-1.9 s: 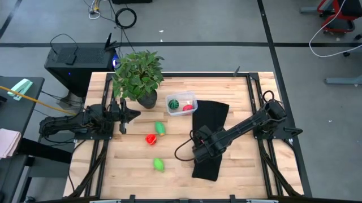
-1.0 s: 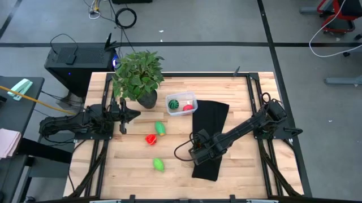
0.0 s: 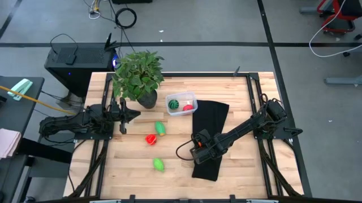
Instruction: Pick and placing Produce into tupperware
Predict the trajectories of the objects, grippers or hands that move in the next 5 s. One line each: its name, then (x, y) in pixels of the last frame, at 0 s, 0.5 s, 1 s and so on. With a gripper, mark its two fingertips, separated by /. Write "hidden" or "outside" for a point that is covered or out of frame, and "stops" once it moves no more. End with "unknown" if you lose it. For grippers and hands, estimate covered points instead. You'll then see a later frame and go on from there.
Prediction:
orange toy carrot: (203, 145) hidden hidden hidden hidden (200, 130) (198, 118) (194, 104) (194, 94) (191, 91) (188, 93)
robot's right gripper: (198, 146)/(205, 142) (201, 146)/(208, 142) (201, 146)/(206, 142) (200, 145)/(206, 141) (199, 143)/(205, 139) (197, 136)/(202, 132) (196, 123)/(201, 118) (188, 108)/(192, 105) (189, 98)/(193, 94) (188, 96)/(190, 90) (186, 98)/(187, 91)

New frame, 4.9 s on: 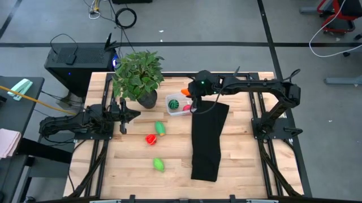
orange toy carrot: (188, 92) (187, 95) (184, 98) (183, 99) (183, 100) (183, 100) (184, 100) hidden hidden hidden (186, 103)
robot's right gripper: (186, 97)/(187, 90) (185, 99)/(185, 93) (183, 101)/(183, 95) (182, 102)/(182, 96) (181, 104)/(181, 98) (182, 104)/(182, 97) (182, 104)/(183, 97) (182, 103)/(182, 96) (176, 99)/(177, 92) (176, 124)/(175, 116) (180, 153)/(178, 144)

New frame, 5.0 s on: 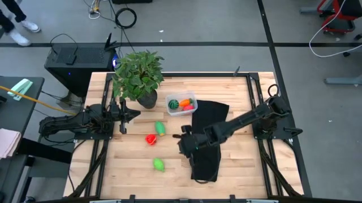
robot's left gripper: (141, 112)/(141, 113) (141, 117)/(141, 121) (149, 128)/(148, 132) (156, 138)/(155, 142) (157, 141)/(155, 148) (153, 137)/(153, 147) (150, 139)/(150, 150) (151, 136)/(151, 148) (151, 131)/(152, 143) (151, 134)/(152, 145) (151, 135)/(152, 145)
robot's right gripper: (180, 153)/(178, 144) (184, 154)/(183, 146) (189, 150)/(189, 142) (196, 142)/(197, 135) (205, 142)/(207, 134) (206, 143)/(207, 135) (205, 143)/(206, 135) stops

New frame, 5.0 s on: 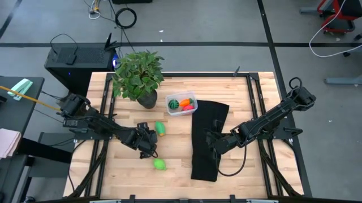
red toy pepper: hidden hidden hidden (177, 125) (183, 124) (188, 118) (190, 108) (188, 104) stops
robot's left gripper: (151, 135)/(152, 145) (150, 135)/(151, 145) (158, 130)/(159, 141) (175, 122)/(175, 134) (186, 117)/(187, 128) (188, 111)/(190, 121) (188, 101)/(193, 110) (186, 100)/(192, 108) stops

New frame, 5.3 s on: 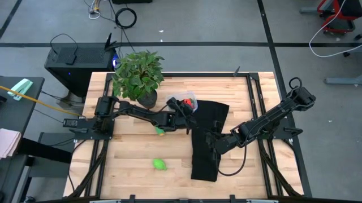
robot's left gripper: (184, 100)/(191, 107) (185, 98)/(193, 108) (191, 102)/(198, 113) (191, 125)/(196, 138) (182, 142)/(182, 155) (171, 162)/(165, 177) (167, 160)/(161, 174) (165, 159)/(158, 172) (165, 159)/(159, 171) stops

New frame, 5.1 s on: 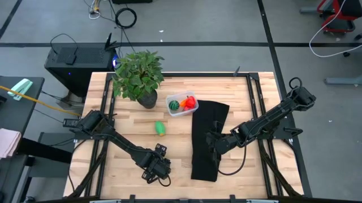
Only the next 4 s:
robot's left gripper: (163, 157)/(157, 169) (162, 158)/(158, 168) (163, 156)/(159, 166) (167, 152)/(164, 162) (173, 145)/(171, 155) (181, 143)/(178, 152) (177, 133)/(177, 144) (174, 131)/(176, 142) (172, 133)/(175, 142)

